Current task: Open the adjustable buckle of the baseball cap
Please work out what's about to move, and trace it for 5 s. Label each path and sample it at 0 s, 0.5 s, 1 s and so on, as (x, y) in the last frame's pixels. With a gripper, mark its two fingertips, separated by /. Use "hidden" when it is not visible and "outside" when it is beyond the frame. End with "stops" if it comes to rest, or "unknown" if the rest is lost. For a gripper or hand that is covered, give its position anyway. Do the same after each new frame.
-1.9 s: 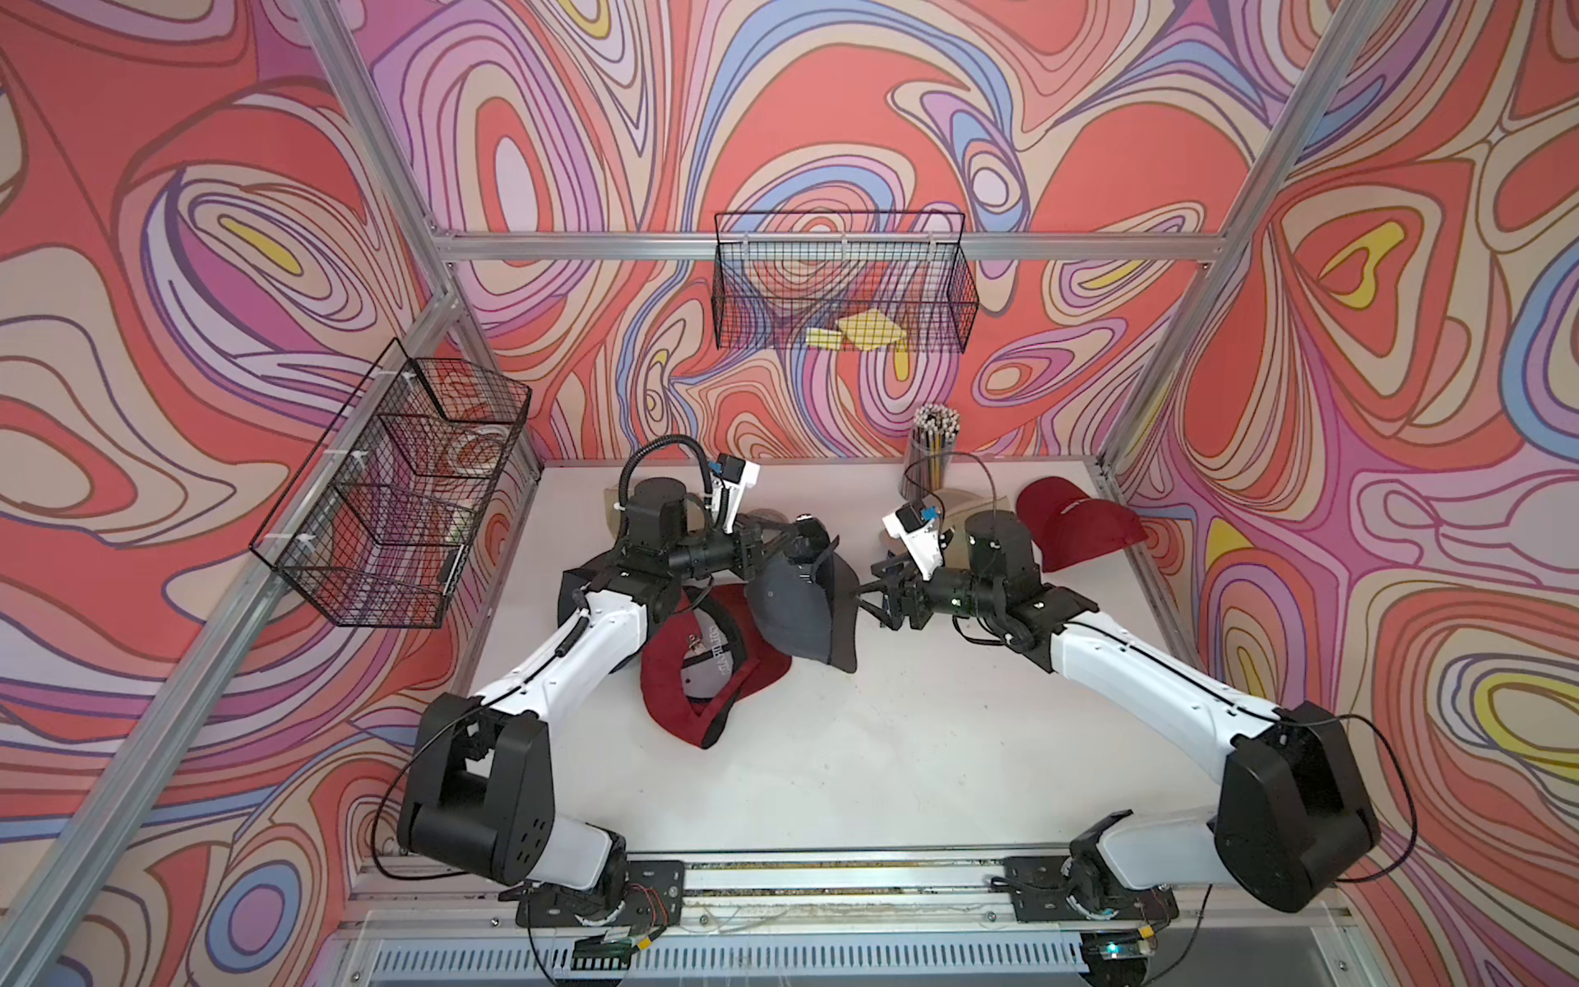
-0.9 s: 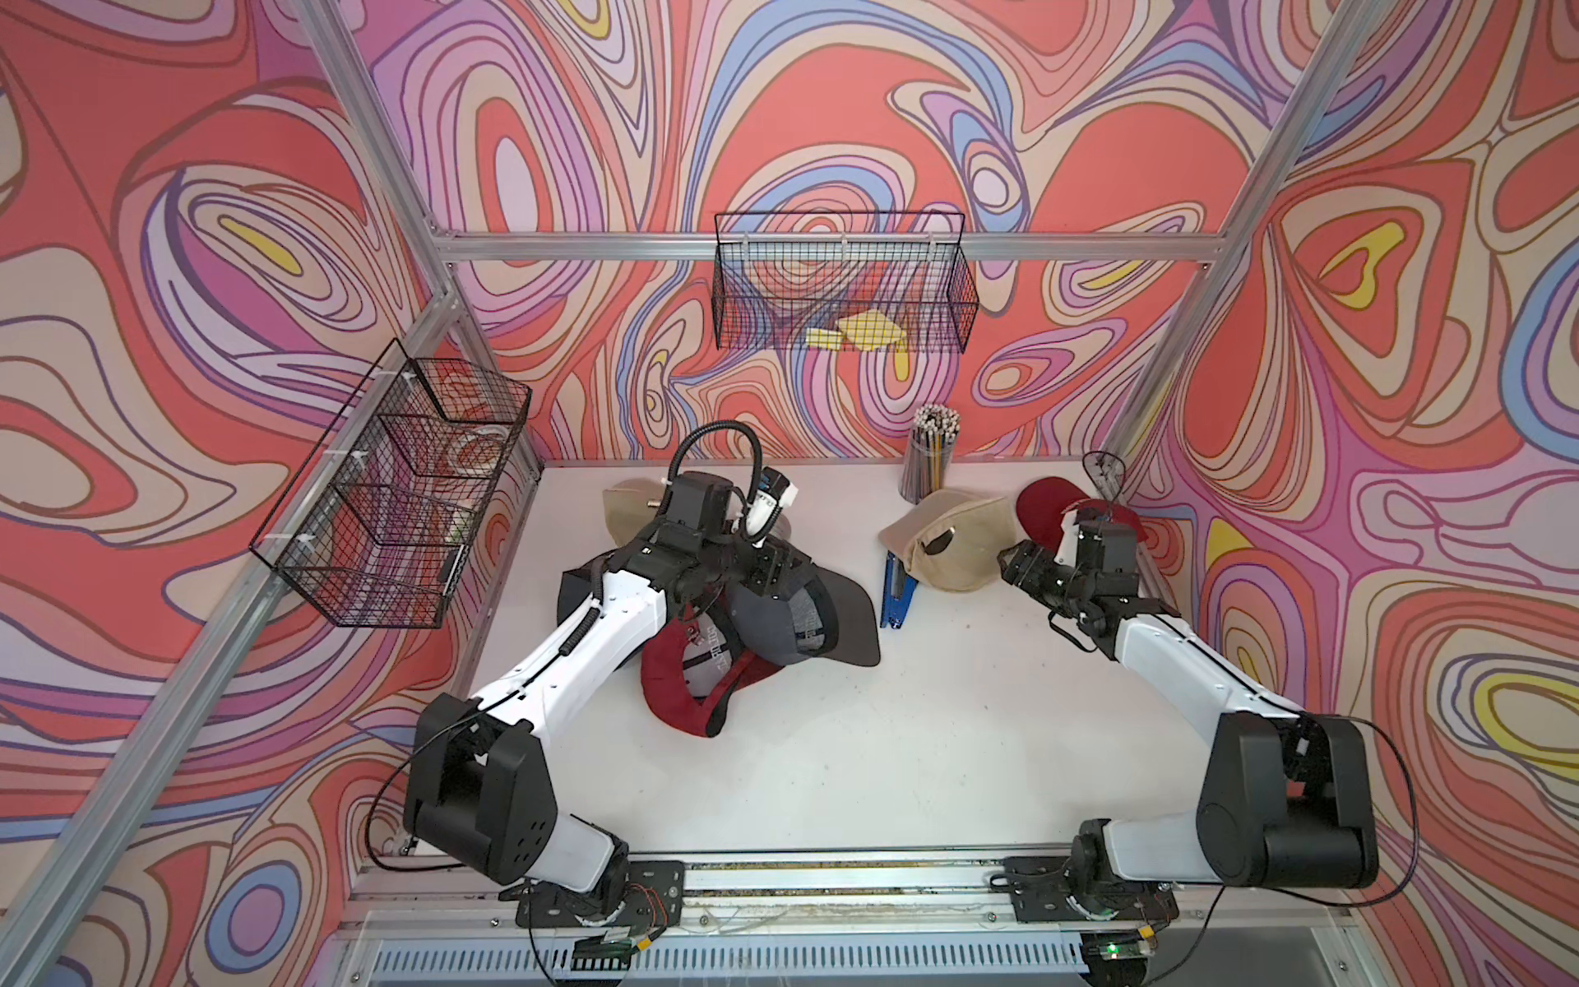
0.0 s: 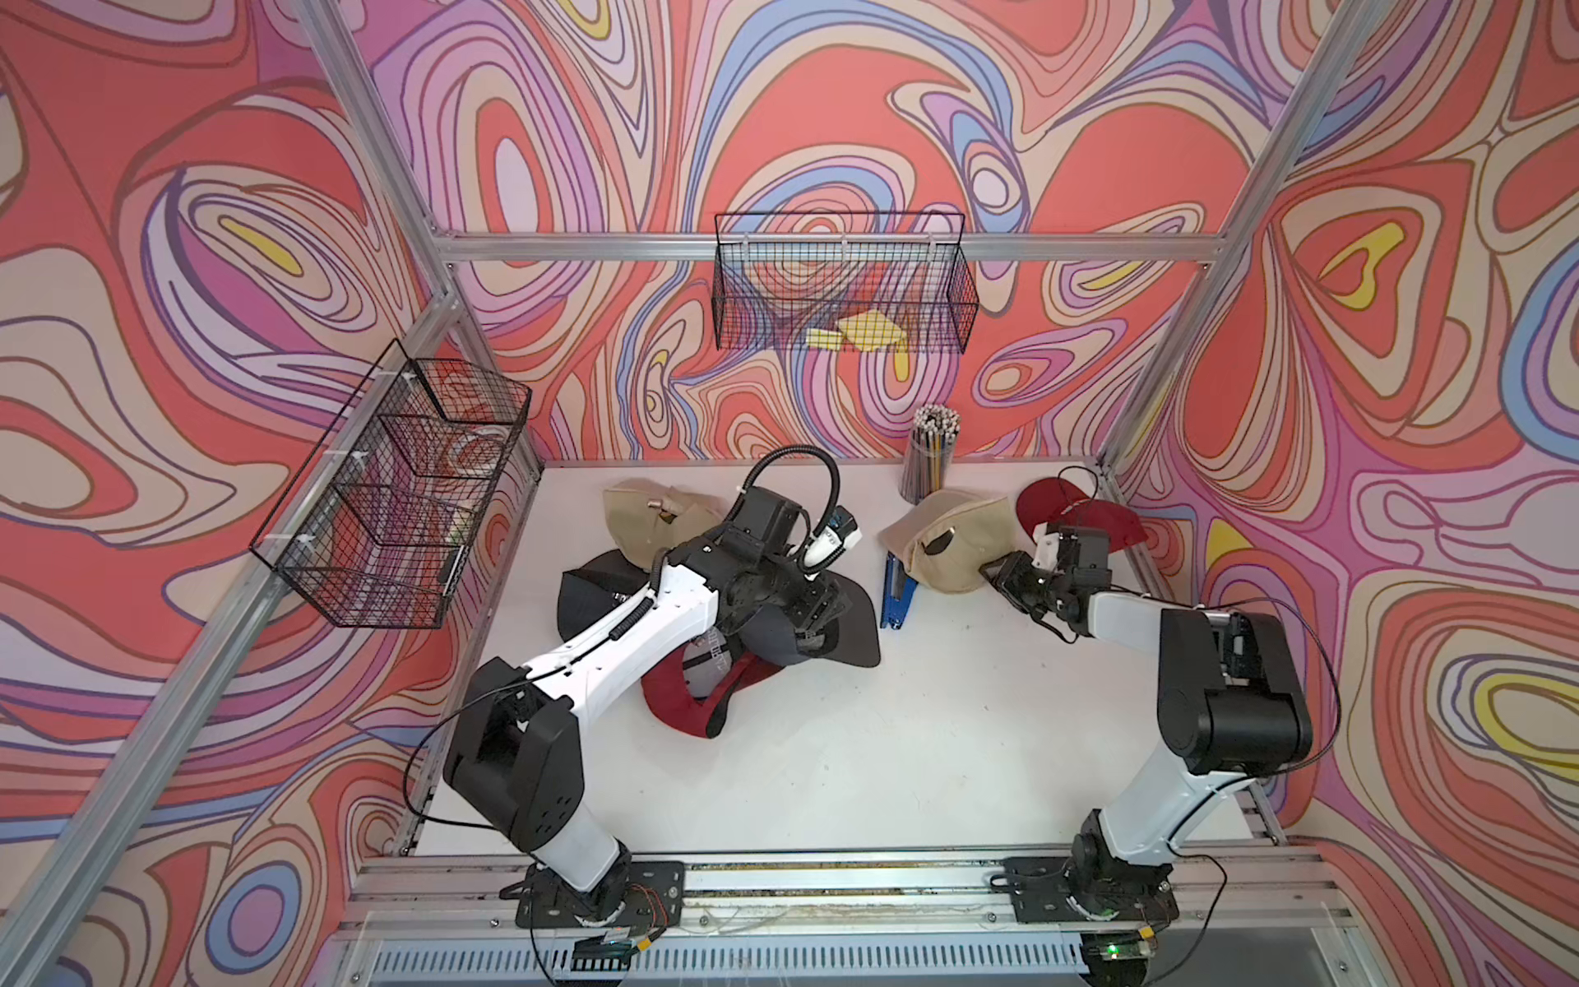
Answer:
tan baseball cap: (950, 538) (950, 535) (943, 535) (943, 538) (945, 523) (928, 527) (896, 544) (875, 565) (860, 577) (851, 588) (846, 592)
robot's left gripper: (828, 582)/(849, 605) (831, 584)/(853, 607) (831, 584)/(853, 607) (832, 584)/(853, 608) (832, 585)/(854, 609) (823, 570)/(849, 596) (813, 553)/(837, 582) (800, 538)/(828, 579) (788, 539)/(817, 582) (795, 537)/(821, 581) (806, 554)/(816, 570)
robot's right gripper: (981, 569)/(993, 580) (975, 568)/(990, 581) (984, 570)/(1005, 588) (975, 567)/(990, 582) (979, 558)/(980, 559) (970, 514)/(971, 515) (933, 521)/(934, 521) (907, 534)/(908, 533) (891, 544)/(891, 544) (877, 551)/(878, 551) (867, 559)/(868, 558)

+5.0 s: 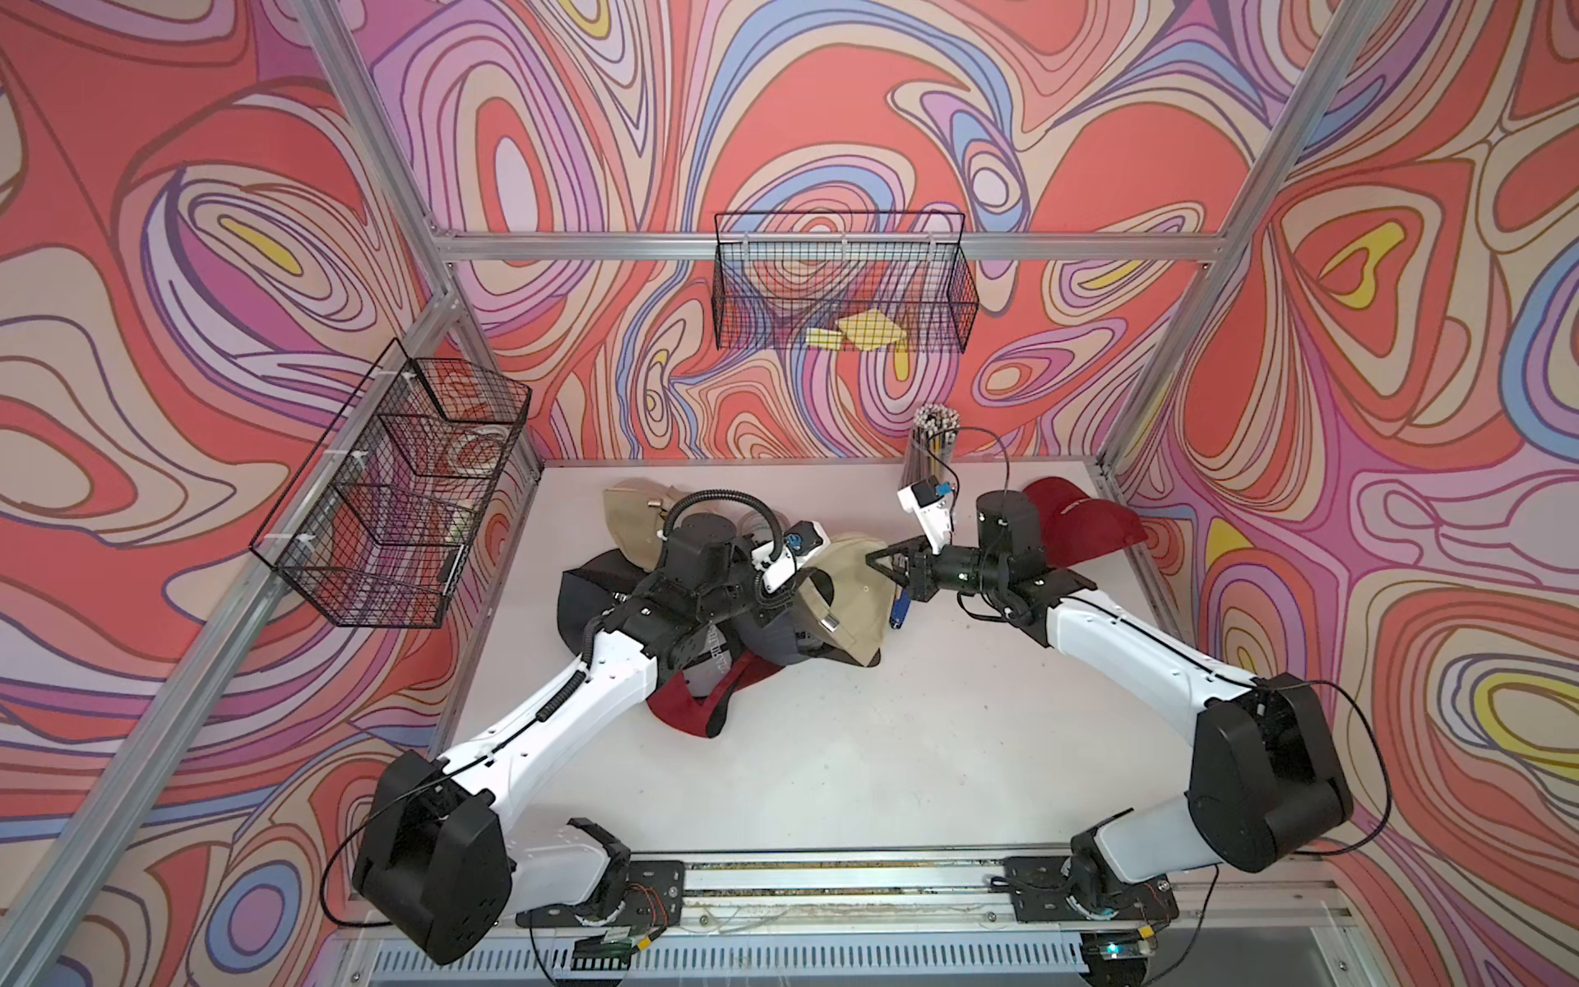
tan baseball cap: (846, 592) (837, 566) (836, 550) (834, 540) (840, 542) (833, 556) (821, 570) (806, 584) (800, 589) (803, 579) (801, 568)
robot's left gripper: (806, 554)/(816, 570) (800, 546)/(802, 547) (791, 534)/(793, 535) (781, 526)/(794, 534) (768, 511)/(795, 538) (779, 519)/(802, 547) (800, 536)/(818, 574) (796, 535)/(815, 571) (809, 551)/(810, 552) (790, 528)/(791, 529) (779, 526)/(780, 527)
robot's right gripper: (867, 559)/(868, 558) (863, 554)/(888, 543) (880, 557)/(900, 554) (881, 555)/(881, 555) (893, 529)/(893, 529) (886, 538)/(886, 538) (860, 555)/(860, 555) (843, 571)/(843, 571) (835, 574)/(845, 559) (848, 532)/(878, 516) (860, 532)/(880, 529)

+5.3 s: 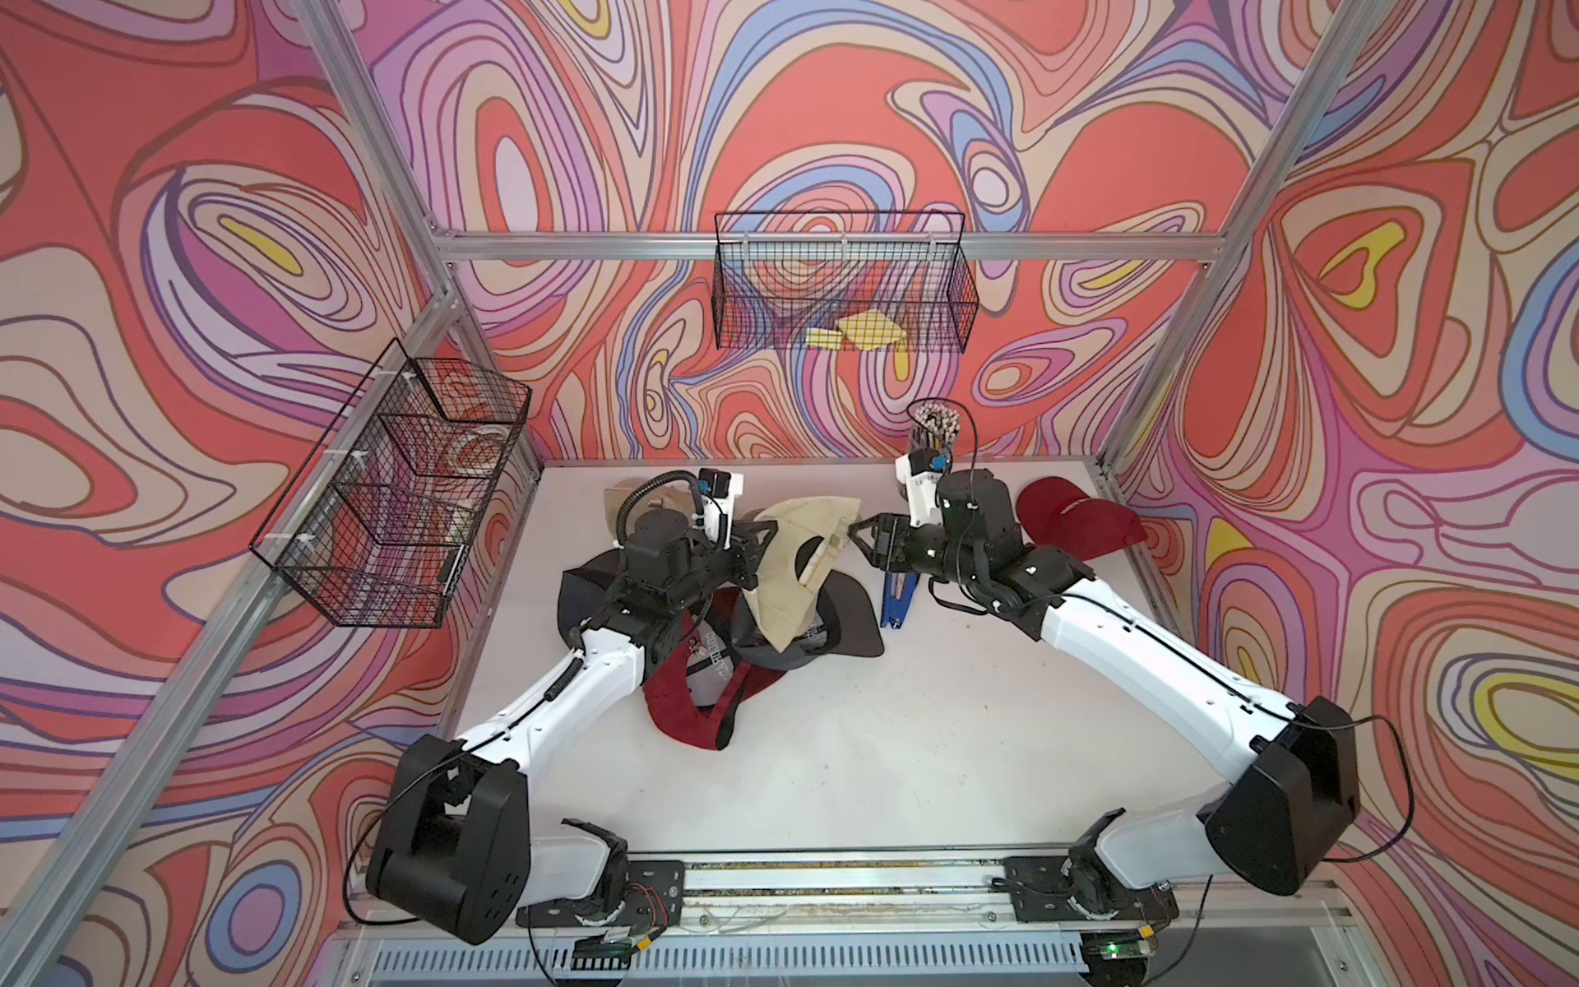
tan baseball cap: (799, 565) (799, 563) (797, 565) (797, 565) (793, 564) (794, 569) (800, 568) (827, 581) (840, 598) (840, 599) (821, 597)
robot's left gripper: (775, 524)/(776, 524) (774, 522)/(775, 523) (773, 525)/(774, 525) (772, 524)/(773, 525) (770, 522)/(771, 523) (776, 527)/(777, 527) (771, 518)/(789, 526) (782, 508)/(806, 534) (809, 524)/(829, 555) stops

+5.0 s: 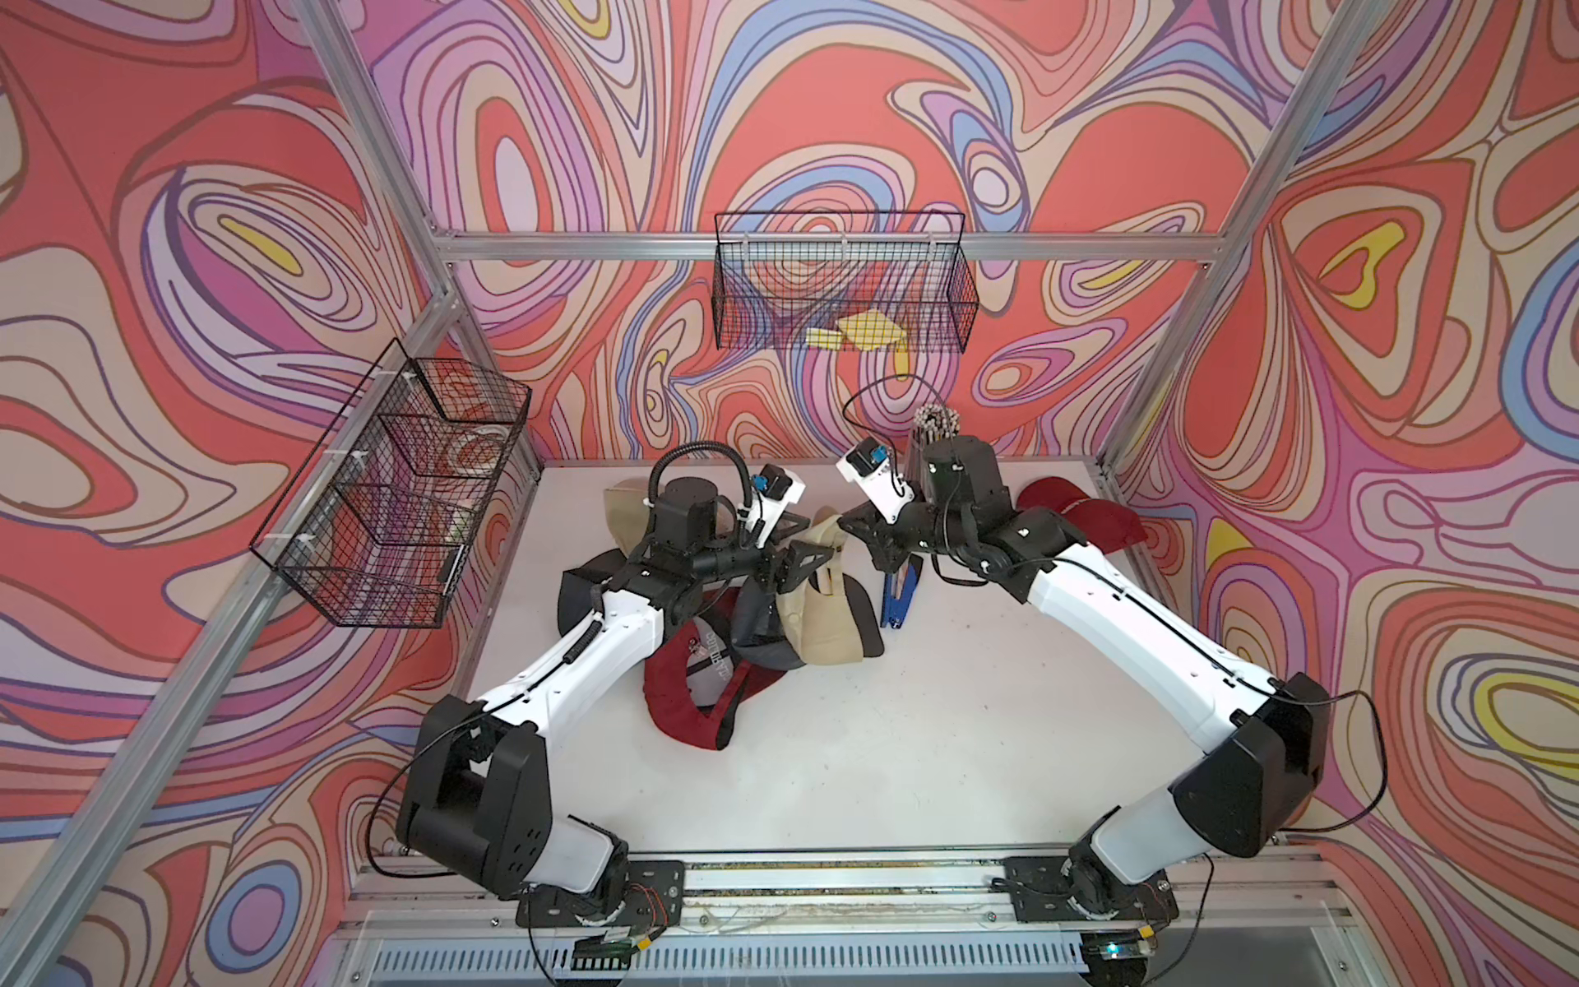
robot's left gripper: (810, 524)/(832, 552) (814, 536)/(815, 537) (804, 530)/(805, 531) (804, 530)/(805, 530) (805, 530)/(806, 531) (804, 530)/(805, 530) (799, 528)/(800, 529) (788, 527)/(789, 527) (784, 526)/(785, 526) (803, 523)/(804, 523) (819, 528)/(819, 529)
robot's right gripper: (842, 522)/(843, 521) (834, 533)/(836, 530) (851, 538)/(874, 524) (827, 534)/(855, 523) (816, 524)/(839, 516) (823, 517)/(836, 514) (834, 524)/(835, 524) (842, 538)/(843, 538) (827, 563)/(858, 549) (863, 569)/(875, 561) (859, 577)/(867, 568)

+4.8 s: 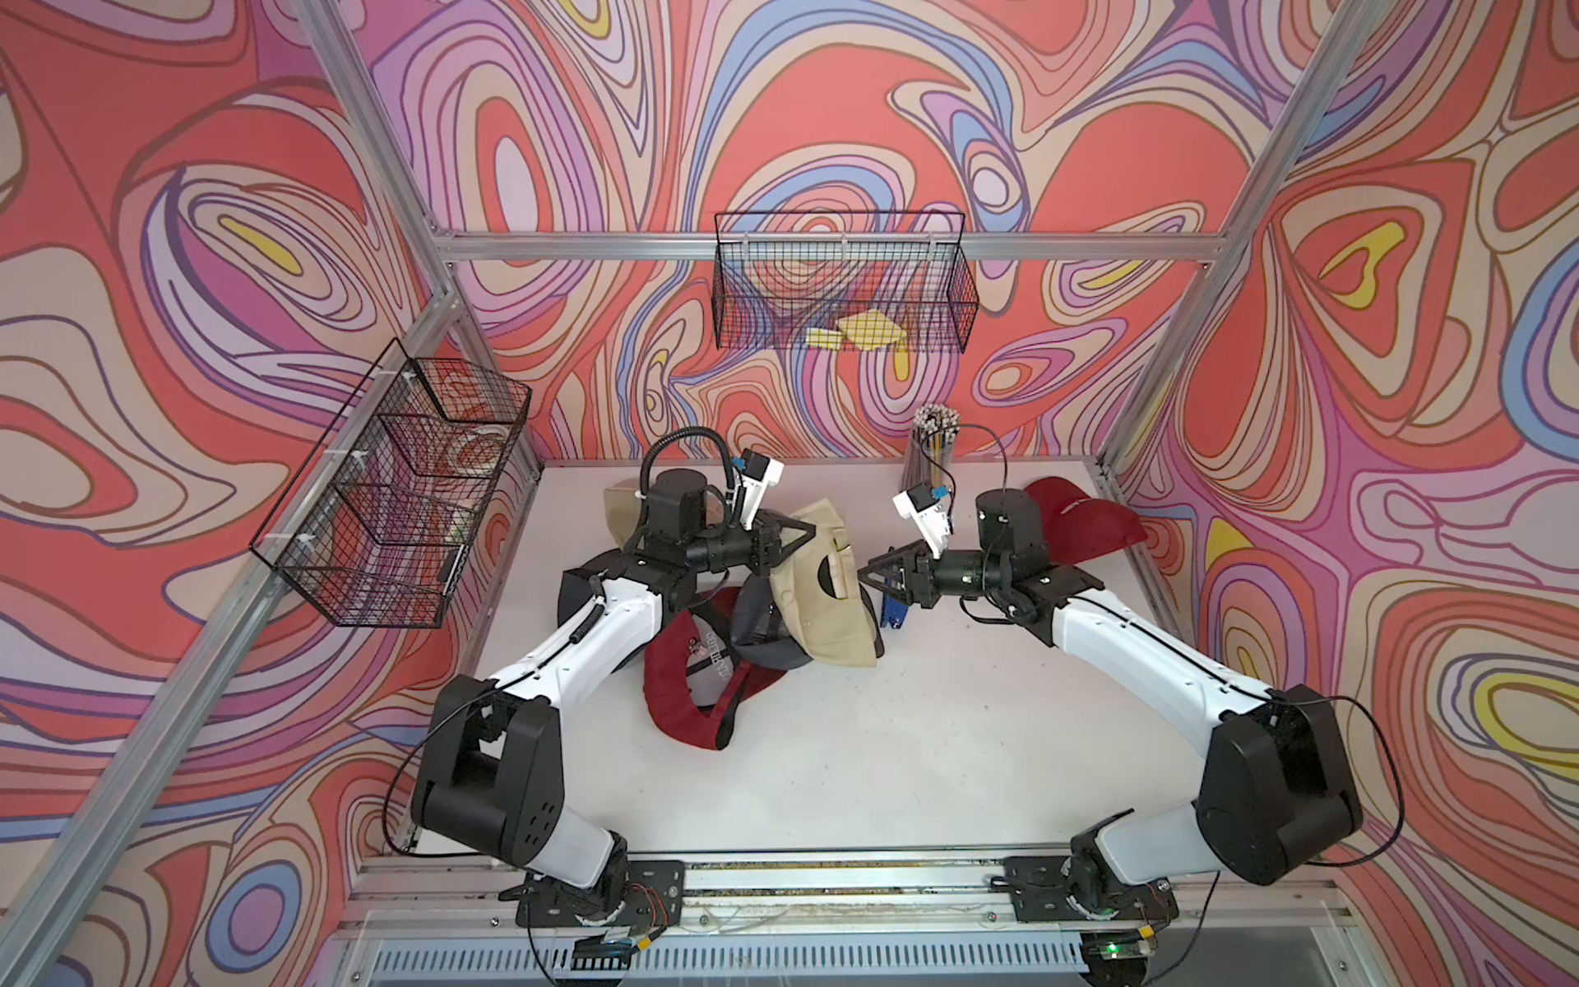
robot's left gripper: (813, 530)/(813, 530) (823, 529)/(823, 529) (826, 534)/(827, 534) (830, 538)/(831, 539) (817, 533)/(832, 546) (803, 524)/(823, 549) (816, 538)/(832, 572) (821, 548)/(833, 576) (830, 557)/(841, 584) (832, 560)/(832, 561) (829, 557)/(830, 558)
robot's right gripper: (860, 575)/(870, 566) (858, 578)/(864, 571) (858, 576)/(863, 570) (860, 574)/(860, 574) (856, 567)/(856, 567) (850, 551)/(850, 551) (847, 561)/(847, 561) (844, 570)/(844, 570) (837, 582)/(837, 582) stops

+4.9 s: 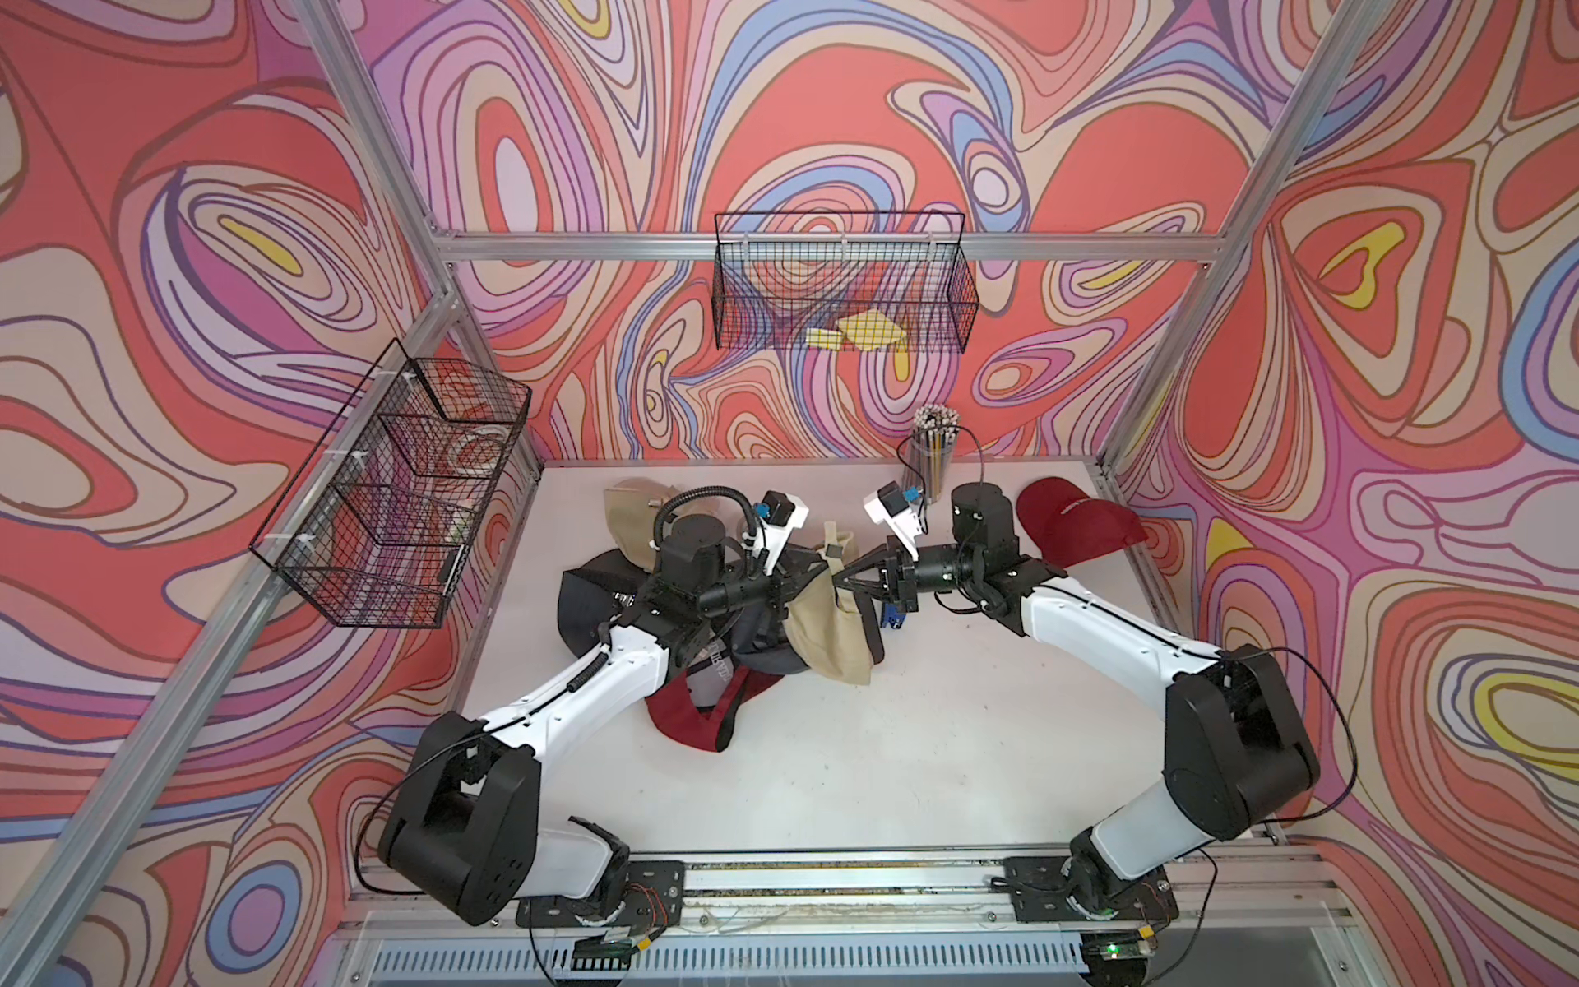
tan baseball cap: (829, 612) (826, 609) (832, 609) (831, 609) (829, 609) (826, 609) (826, 579) (825, 549) (824, 518) (836, 503) (812, 511)
robot's left gripper: (830, 557)/(831, 557) (828, 554)/(829, 554) (827, 554)/(827, 554) (827, 554)/(828, 554) (830, 557)/(831, 557) (824, 551)/(825, 551) (810, 533)/(810, 534) (810, 534)/(810, 534) (816, 462)/(816, 462) (834, 449)/(835, 449) (777, 467)/(817, 478)
robot's right gripper: (834, 581)/(834, 580) (833, 585)/(834, 576) (843, 562)/(846, 553) (837, 566)/(838, 563) (821, 571)/(821, 570) (825, 573)/(825, 573) (826, 587)/(826, 587) (831, 591)/(862, 568) (910, 551)/(957, 550) (933, 562)/(984, 565) (933, 556)/(982, 560)

